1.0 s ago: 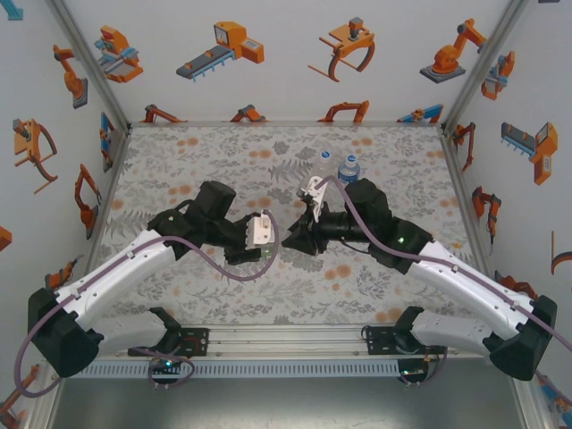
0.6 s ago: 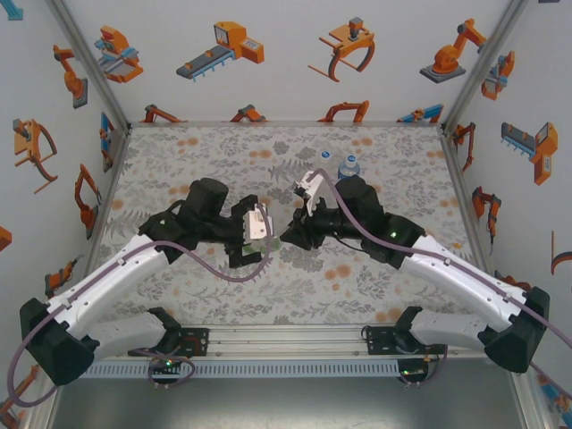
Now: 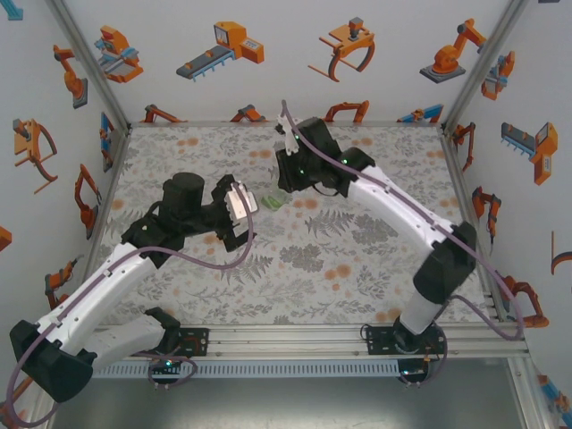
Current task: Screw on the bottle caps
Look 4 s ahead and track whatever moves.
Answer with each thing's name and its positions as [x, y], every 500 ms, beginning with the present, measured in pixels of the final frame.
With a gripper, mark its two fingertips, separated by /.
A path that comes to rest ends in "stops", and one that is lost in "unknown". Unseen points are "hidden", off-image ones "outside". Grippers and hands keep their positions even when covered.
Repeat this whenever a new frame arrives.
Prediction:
clear bottle with green label: [277, 195] [295, 178] [294, 176] stops
robot's left gripper: [252, 192]/[264, 228] [255, 194]/[266, 230] [256, 196]/[266, 231] [249, 190]/[263, 223] [224, 171]/[250, 194] [187, 194]/[218, 204] [175, 206]/[205, 210] [173, 201]/[202, 204] [174, 201]/[201, 203]
robot's right gripper: [277, 170]/[286, 166] [288, 154]/[298, 151] [285, 150]/[297, 146] [289, 144]/[305, 138] [341, 151]/[371, 144] [384, 193]/[417, 192] [392, 204]/[423, 208] [388, 202]/[418, 206] [387, 199]/[418, 203]

